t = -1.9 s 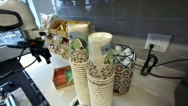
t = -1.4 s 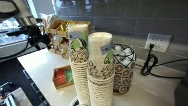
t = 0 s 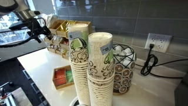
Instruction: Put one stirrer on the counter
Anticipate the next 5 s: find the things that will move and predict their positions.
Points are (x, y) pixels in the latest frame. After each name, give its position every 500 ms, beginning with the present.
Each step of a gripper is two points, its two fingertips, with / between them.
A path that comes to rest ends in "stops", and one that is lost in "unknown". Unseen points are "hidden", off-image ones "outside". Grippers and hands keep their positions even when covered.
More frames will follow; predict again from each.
gripper: (51, 40)/(42, 43) (53, 31)/(45, 34) (53, 26)/(46, 29) (54, 26)/(46, 28) (55, 22)/(48, 24) (57, 23)/(50, 25) (58, 24)/(54, 25) (59, 25)/(55, 26) (60, 26)/(57, 27) (61, 26)/(58, 27) (61, 27)/(59, 28)

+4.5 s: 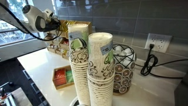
yellow wrapped stirrer: (62, 27) (62, 27) (62, 27) (61, 26) (56, 22) (48, 23) (45, 33) (49, 47) (50, 57) (48, 64) (48, 65)
gripper: (61, 26)/(58, 27) (61, 27)/(59, 28) (60, 27)/(60, 28) (59, 24)/(58, 24) (56, 19)/(55, 19) (48, 25)/(48, 25) (40, 36)/(40, 36) (50, 49)/(49, 49) (49, 59)/(49, 59) (48, 63)/(47, 63) (51, 56)/(44, 57)

